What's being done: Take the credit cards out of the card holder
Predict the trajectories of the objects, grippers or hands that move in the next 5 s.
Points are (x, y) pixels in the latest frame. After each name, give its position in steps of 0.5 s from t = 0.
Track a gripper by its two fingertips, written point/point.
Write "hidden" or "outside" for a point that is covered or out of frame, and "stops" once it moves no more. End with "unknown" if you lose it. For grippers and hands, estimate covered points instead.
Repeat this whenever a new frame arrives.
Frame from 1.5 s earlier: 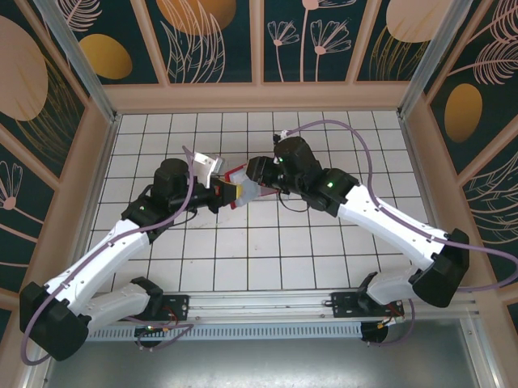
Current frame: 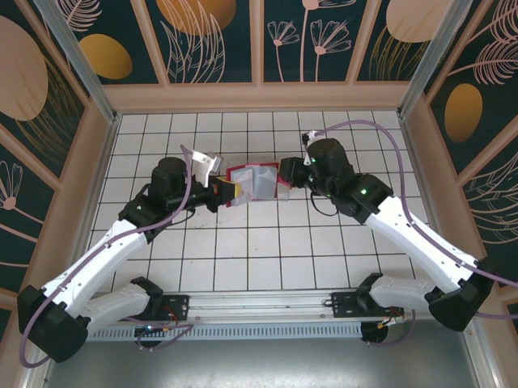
pink patterned card: (242, 190) (244, 191) (245, 192) (247, 191) (248, 189) (249, 187) (249, 188) (248, 191) (252, 195) (257, 194) (264, 191)
robot's right gripper: (283, 165)/(292, 166) (253, 174)/(257, 174) (261, 187)/(264, 183) (262, 196)/(263, 190) (260, 195)/(262, 191) (260, 191)/(263, 187) (256, 191)/(258, 188) (255, 194)/(255, 193) (258, 201)/(258, 199) (262, 200)/(262, 200) (271, 195)/(272, 195)

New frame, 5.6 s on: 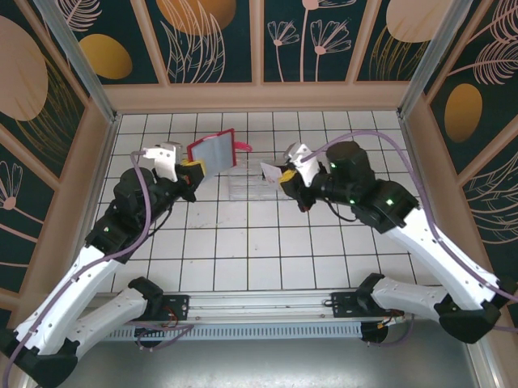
red card holder: (212, 155) (190, 161) (180, 167) stops
pink patterned card: (273, 175) hidden hidden hidden hidden hidden hidden hidden hidden (245, 173) (246, 174)
robot's left gripper: (198, 163)/(199, 164) (181, 170)/(182, 170) (167, 177)/(168, 177) stops
robot's right gripper: (279, 180)/(280, 180) (266, 181)/(266, 180) (247, 172)/(247, 172) (247, 174)/(247, 174) (248, 176)/(247, 176) (249, 171)/(249, 170) (252, 169)/(252, 169) (250, 168)/(250, 168) (245, 167)/(245, 161) (242, 149)/(243, 139) (243, 152)/(245, 143)

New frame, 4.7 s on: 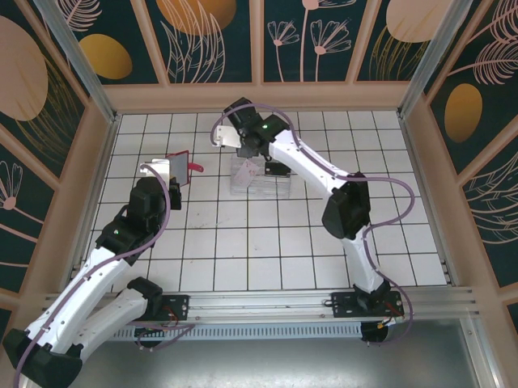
pink patterned card: (246, 174) (246, 174) (246, 174) (246, 174) (246, 174) (247, 176) (246, 179) (246, 181) (245, 183) (249, 186) (253, 178)
robot's right gripper: (245, 145)/(246, 135) (241, 151)/(244, 144) (251, 150)/(254, 149) (247, 163)/(251, 161) (248, 163)/(254, 159) (246, 167)/(256, 160) (248, 172)/(257, 164) (247, 172)/(253, 167) (247, 173)/(249, 171) (249, 172)/(249, 172) (258, 168)/(258, 167)

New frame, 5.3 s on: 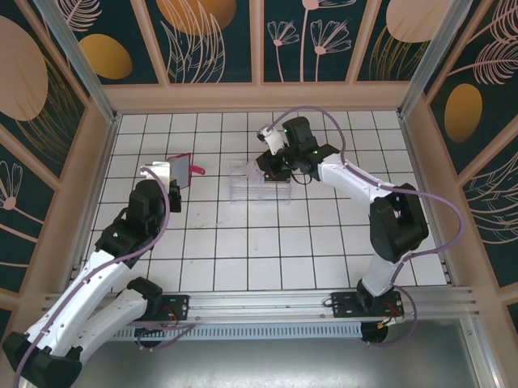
red card holder: (180, 171) (180, 172) (179, 172) (179, 172) (178, 172) (178, 172) (178, 172) (179, 172) (207, 172) (235, 171) (245, 168)
pink patterned card: (255, 170) (243, 171) (239, 170) (239, 169) (240, 169) (241, 168) (242, 168) (244, 167) hidden hidden hidden
robot's left gripper: (165, 182)/(167, 182) (165, 182)/(167, 182) (165, 182)/(167, 182) (164, 182)/(166, 182) (164, 182)/(166, 182) (164, 182)/(166, 182) (164, 182)/(165, 182) (163, 182)/(165, 182) (189, 179)/(190, 179) (225, 174)/(226, 174) (234, 169)/(234, 169)
robot's right gripper: (257, 162)/(257, 162) (248, 165)/(248, 165) (243, 164)/(243, 164) (241, 163)/(241, 163) (250, 167)/(252, 163) (250, 163)/(250, 163) (250, 165)/(250, 165) (253, 164)/(255, 160) (259, 139)/(264, 134) (243, 170)/(249, 165) (239, 184)/(252, 177)

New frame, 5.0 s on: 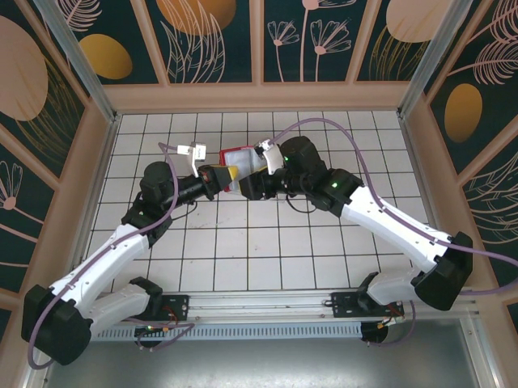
robot's right gripper: (239, 184)/(252, 177) (242, 181)/(251, 176) (258, 170)/(273, 164) (273, 178)/(281, 174) (272, 177)/(273, 176) (275, 176)/(275, 176) (274, 176)/(274, 175) (271, 177)/(272, 176) (274, 171)/(276, 169) (279, 160)/(287, 157) (251, 177)/(260, 172)

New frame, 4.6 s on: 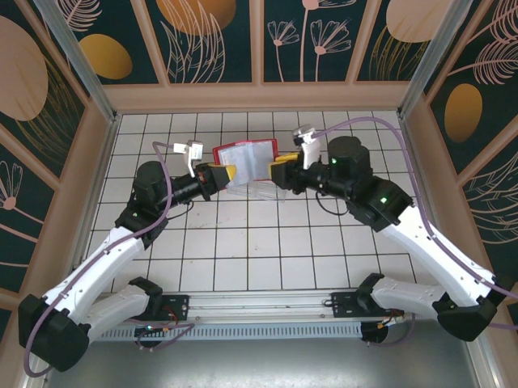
robot's right gripper: (269, 165)/(277, 161) (250, 178)/(259, 172) (241, 180)/(253, 173) (233, 177)/(250, 167) (245, 170)/(246, 169) (254, 163)/(266, 159) (271, 153)/(281, 149) (240, 174)/(244, 168) stops

